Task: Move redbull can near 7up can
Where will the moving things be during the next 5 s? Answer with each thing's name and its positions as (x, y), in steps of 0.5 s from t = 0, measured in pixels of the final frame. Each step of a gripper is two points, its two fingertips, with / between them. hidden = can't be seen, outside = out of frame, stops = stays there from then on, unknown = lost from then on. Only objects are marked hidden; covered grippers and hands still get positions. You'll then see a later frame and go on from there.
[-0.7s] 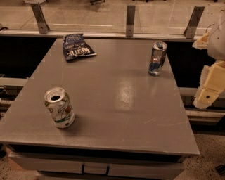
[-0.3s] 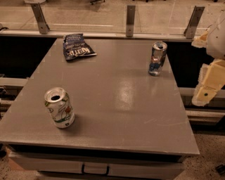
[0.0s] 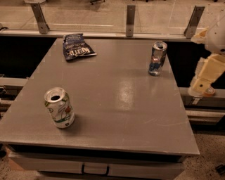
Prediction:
Red Bull can: (157, 59) (157, 59) (157, 59) (157, 59) (157, 59) (157, 59) (156, 55) (156, 52) (146, 57) (133, 64) (127, 69)
robot gripper: (194, 93)/(192, 39) (181, 79)/(186, 35) (169, 70)/(179, 33) (160, 66)/(171, 35) (153, 65)/(160, 41) (148, 60)/(153, 48) (148, 54)/(150, 46) (148, 50)/(149, 43) (138, 55)/(139, 47) (125, 62)/(125, 53) (119, 67)/(119, 58)

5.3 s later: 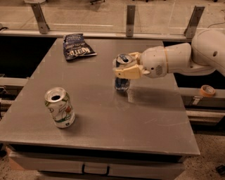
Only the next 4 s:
Red Bull can: (123, 73) (111, 82) (98, 88) (88, 93) (84, 97) (82, 99) stops
robot gripper: (115, 71)/(115, 62) (102, 81)/(102, 71) (88, 88)/(88, 77) (77, 95)/(77, 82) (74, 104)/(73, 87) (76, 116)/(70, 85) (90, 117)/(82, 71) (111, 103)/(106, 51) (143, 75)/(145, 19)

